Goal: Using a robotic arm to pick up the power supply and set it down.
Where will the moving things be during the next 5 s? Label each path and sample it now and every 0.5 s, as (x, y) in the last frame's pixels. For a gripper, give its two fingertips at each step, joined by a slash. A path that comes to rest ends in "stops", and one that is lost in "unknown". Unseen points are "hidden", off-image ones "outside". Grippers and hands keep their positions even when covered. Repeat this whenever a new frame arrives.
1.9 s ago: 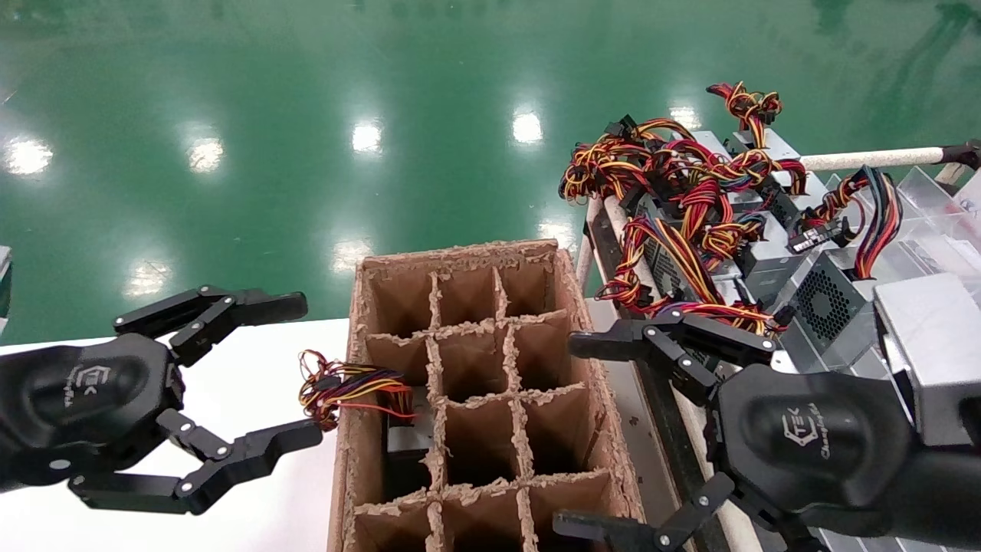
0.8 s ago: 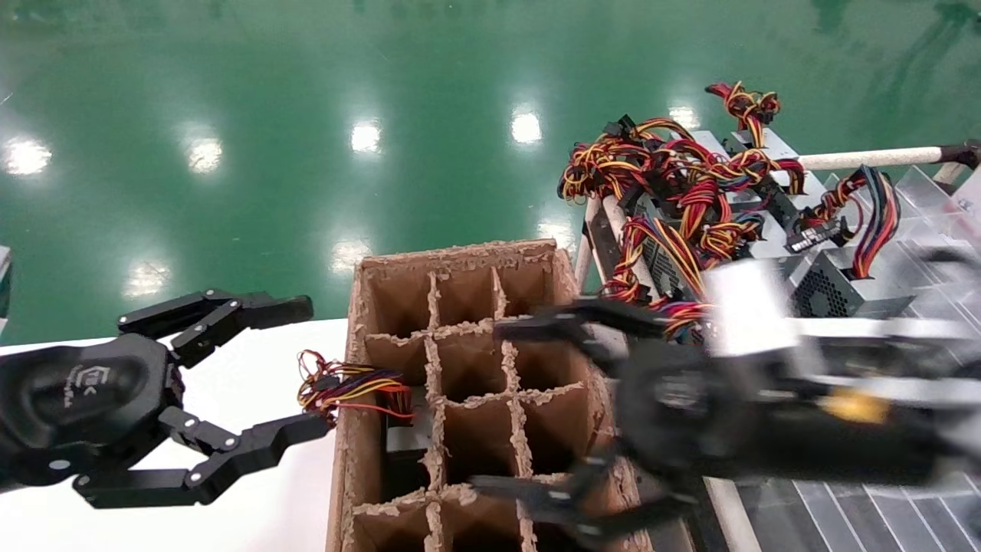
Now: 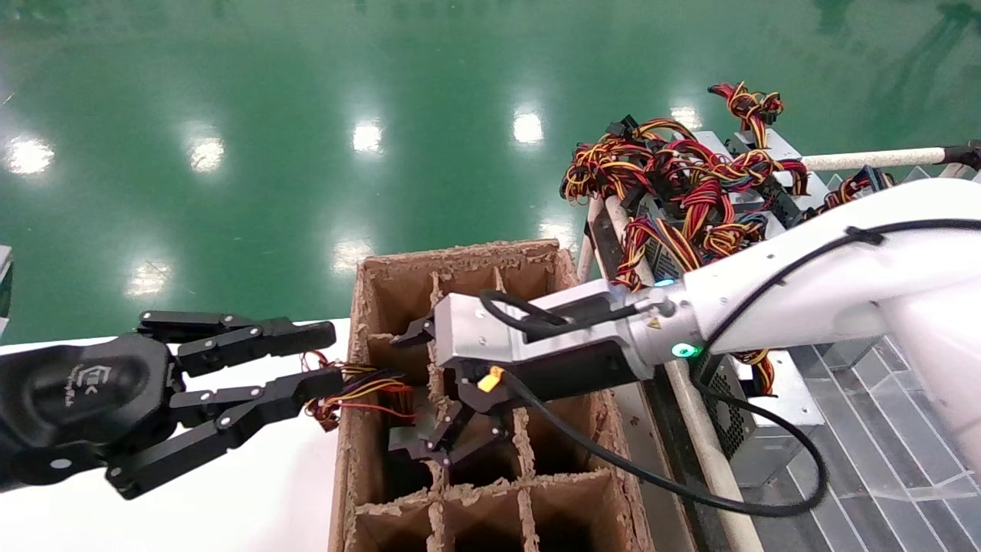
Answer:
grey power supply with colored cables: (409, 451) (409, 451) (409, 451) (409, 449) (407, 381) (449, 241) (563, 142) (720, 186) (884, 275) (889, 390) (889, 402)
robot's left gripper: (334, 381)/(327, 323) (337, 357)/(335, 343) stops
robot's right gripper: (410, 435)/(412, 351) (382, 417)/(383, 353) (373, 401)/(374, 372) (369, 378)/(370, 370) (371, 269)/(372, 265) (433, 76)/(433, 70) outside outside outside outside (952, 242)/(954, 237)

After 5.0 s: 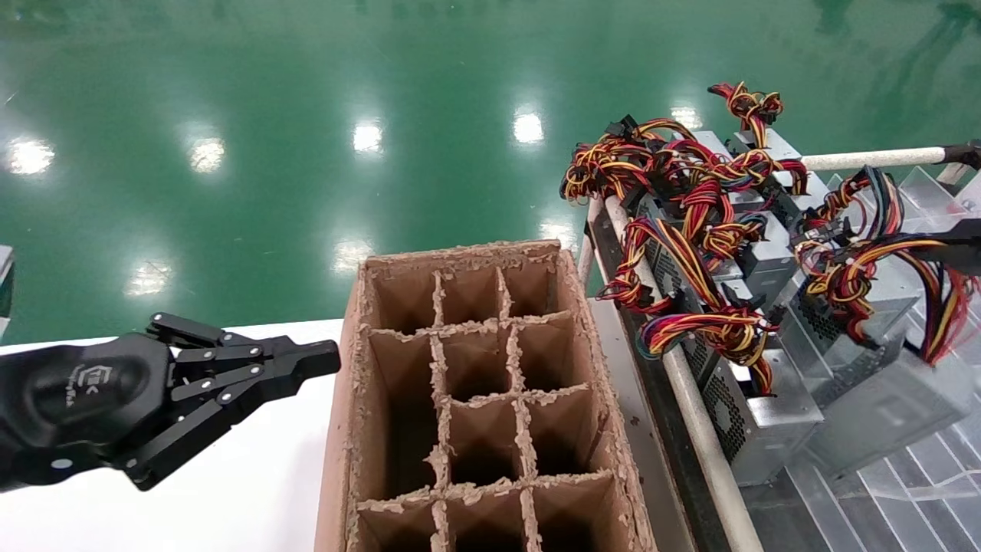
grey power supply with colored cables: (889, 403) (828, 380) (851, 400) (841, 392) (849, 396) (853, 398) stops
robot's right gripper: (949, 241)/(950, 236) (869, 245)/(870, 240) (883, 277)/(884, 272) (882, 267)/(884, 262) (872, 308)/(873, 303) (869, 308)/(870, 303) (866, 315)/(871, 296) (855, 365)/(864, 311) (839, 328)/(859, 240) (752, 371)/(764, 269) (672, 418)/(680, 308)

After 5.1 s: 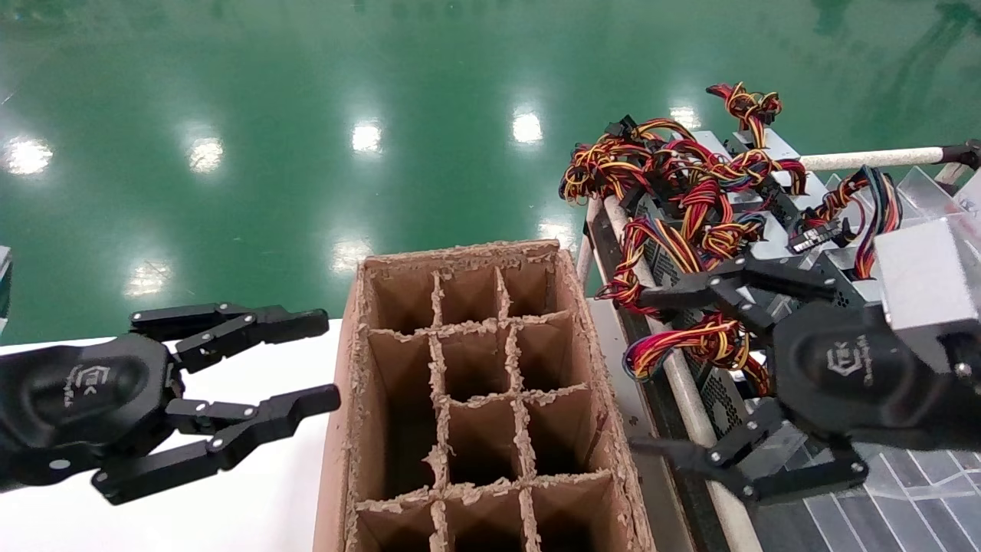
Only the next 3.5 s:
robot's left gripper: (336, 376)/(329, 327) (326, 406)/(315, 307) (317, 421)/(305, 299) stops
robot's right gripper: (659, 428)/(666, 316) (606, 476)/(611, 349) (585, 507)/(590, 368) stops

